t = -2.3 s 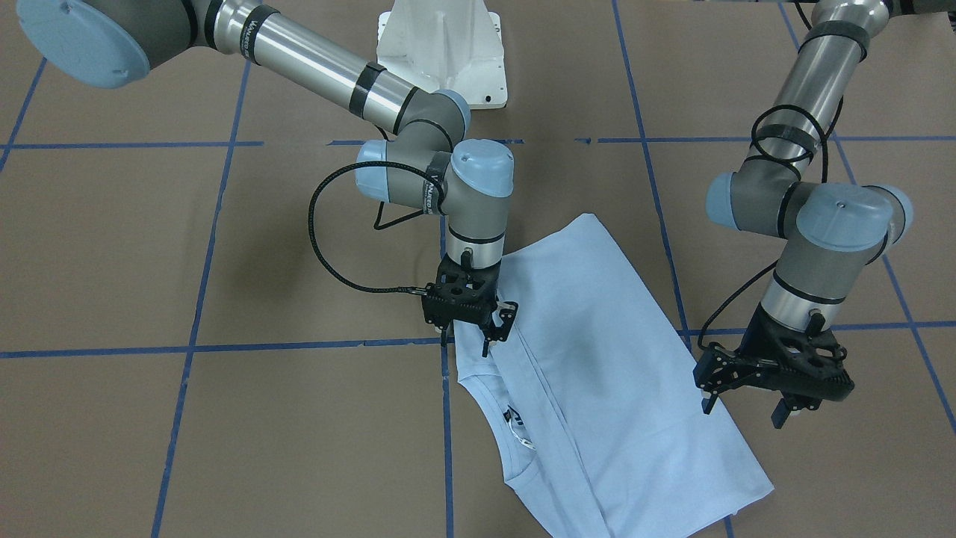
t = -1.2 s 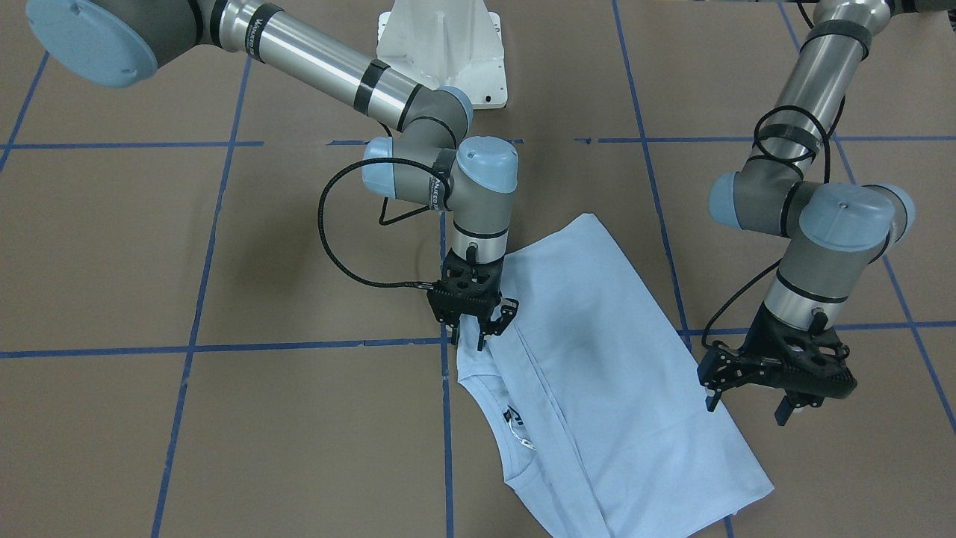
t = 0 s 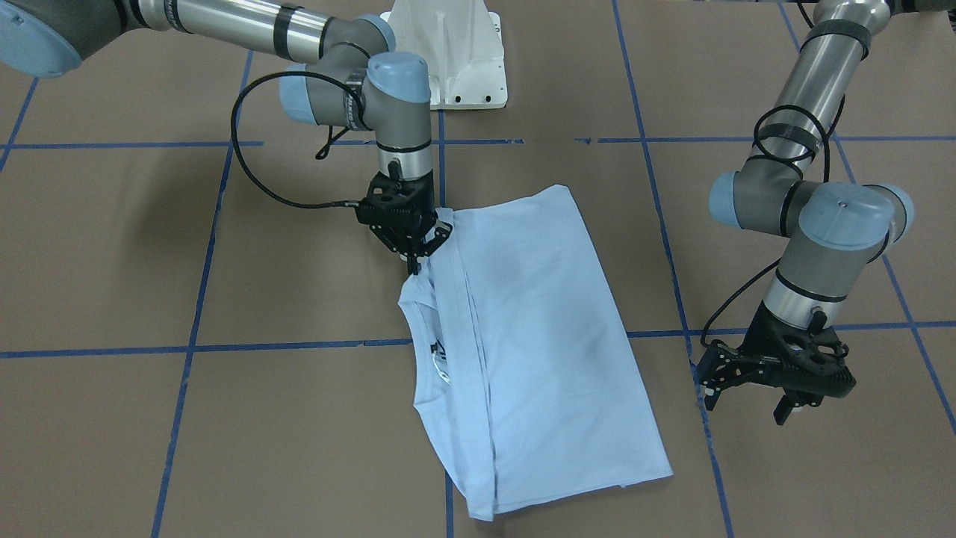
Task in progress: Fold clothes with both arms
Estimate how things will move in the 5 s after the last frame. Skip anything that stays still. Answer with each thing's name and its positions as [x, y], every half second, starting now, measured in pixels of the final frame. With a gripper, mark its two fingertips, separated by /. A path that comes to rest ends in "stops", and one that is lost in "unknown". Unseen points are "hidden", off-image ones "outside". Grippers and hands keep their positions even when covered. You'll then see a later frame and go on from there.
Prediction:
light blue T-shirt: [530, 353] [473, 309] [435, 281] stops
robot's right gripper: [413, 269]/[412, 269] [353, 205]/[352, 205] [343, 197]/[335, 197] [377, 168]/[333, 173] [383, 153]/[351, 161] [378, 156]/[357, 162] [379, 156]/[358, 163] [380, 153]/[362, 158] [375, 154]/[371, 156] [378, 151]/[377, 152] [343, 152]/[342, 153]

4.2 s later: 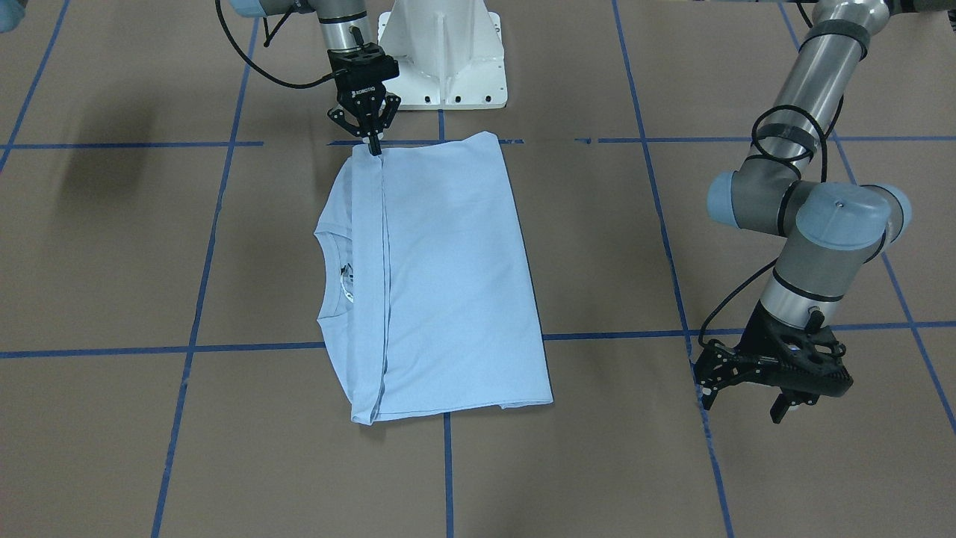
robot's left gripper: [770, 418]/[707, 405] [769, 418]/[706, 405] [767, 417]/[704, 404] [766, 417]/[703, 404] [765, 416]/[702, 403] [695, 374]/[639, 362] [563, 241]/[516, 228] [511, 159]/[468, 151] [498, 144]/[464, 140] [494, 141]/[463, 138] [490, 141]/[461, 139]
robot's right gripper: [377, 155]/[376, 155] [367, 151]/[366, 151] [321, 155]/[320, 155] [308, 151]/[307, 151] [322, 146]/[307, 146] [359, 136]/[312, 142] [360, 139]/[316, 149] [353, 152]/[309, 160] stops

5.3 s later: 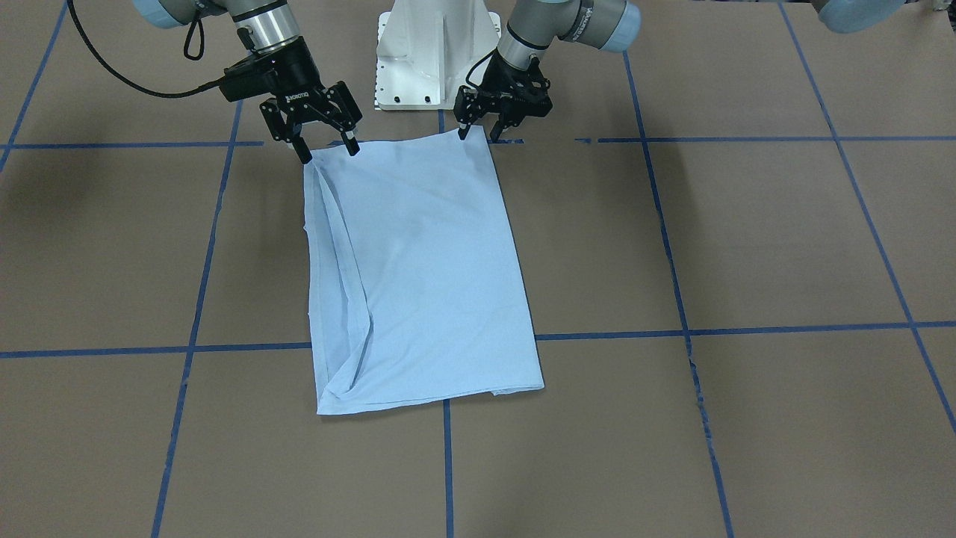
light blue T-shirt: [420, 272] [420, 272] [420, 272] [420, 272] [420, 272] [420, 272] [420, 272] [420, 272] [420, 272] [421, 272] [428, 250]
robot's left gripper: [490, 142]/[461, 139] [488, 142]/[459, 139] [484, 144]/[456, 142] [473, 144]/[463, 143] [467, 142]/[466, 142] [467, 142]/[466, 142] [467, 142]/[466, 142] [467, 142]/[466, 142] [467, 142]/[466, 142] [466, 140]/[465, 140] [474, 85]/[473, 85]
robot's right gripper: [354, 156]/[310, 163] [354, 156]/[310, 164] [354, 157]/[310, 165] [353, 161]/[311, 167] [357, 164]/[326, 161] [357, 159]/[327, 150] [361, 160]/[332, 148] [365, 165]/[337, 153] [367, 166]/[348, 158] [364, 162]/[362, 162] [370, 126]/[367, 125]

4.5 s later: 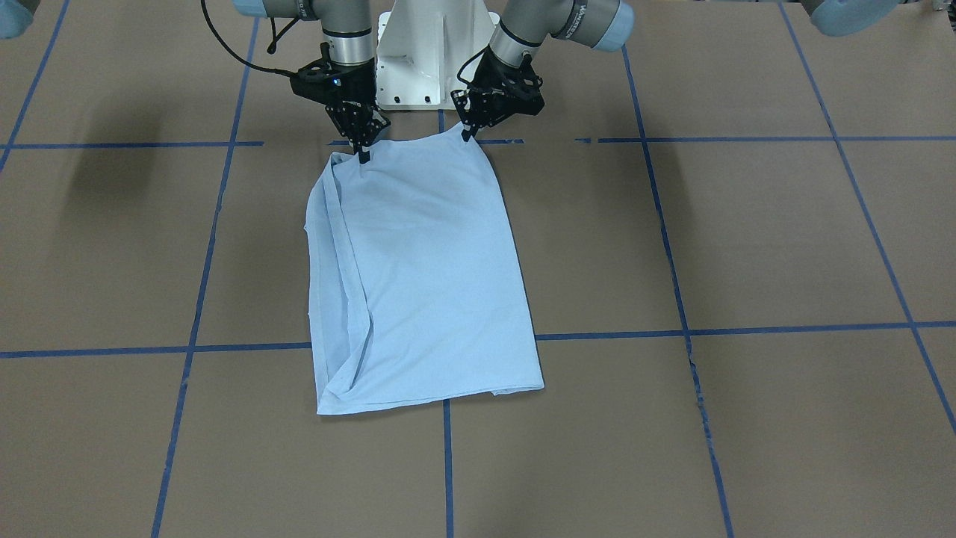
light blue T-shirt: [421, 272] [428, 250] [434, 227] [441, 205] [444, 227] [448, 249] [451, 272] stops
robot's left gripper: [466, 140]/[465, 140] [474, 84]/[473, 84] [490, 46]/[490, 45] [504, 108]/[503, 107] [520, 187]/[519, 187] [534, 265]/[533, 265] [539, 289]/[538, 289] [549, 291]/[530, 291] [585, 289]/[532, 281] stops
robot's right gripper: [364, 162]/[362, 161] [370, 125]/[367, 125] [367, 83]/[365, 82] [390, 126]/[387, 125] [401, 203]/[398, 202] [408, 263]/[406, 262] [408, 282]/[405, 280] [415, 291]/[387, 281] [442, 260]/[390, 254] [434, 272]/[382, 269] [395, 334]/[340, 326]

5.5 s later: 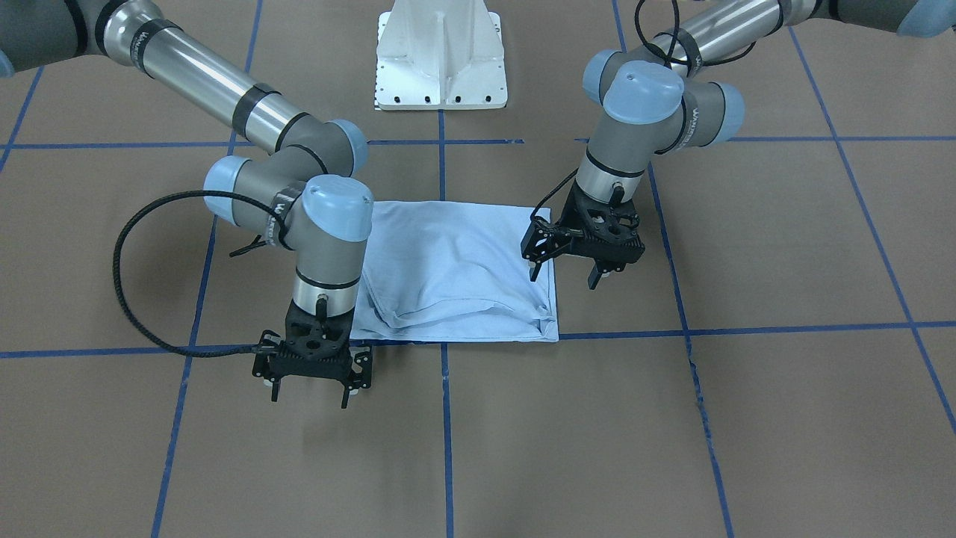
robot's left gripper: [588, 287]/[534, 279] [572, 292]/[521, 287] [552, 298]/[502, 296] [577, 339]/[525, 341] [615, 364]/[561, 367] [675, 333]/[612, 328] [892, 259]/[809, 245] outside outside outside/[953, 166] outside/[955, 169]
robot's right gripper: [342, 403]/[280, 398] [359, 403]/[295, 403] [362, 400]/[298, 400] [361, 399]/[297, 400] [357, 398]/[294, 398] [289, 379]/[223, 385] [41, 329]/outside outside outside stops

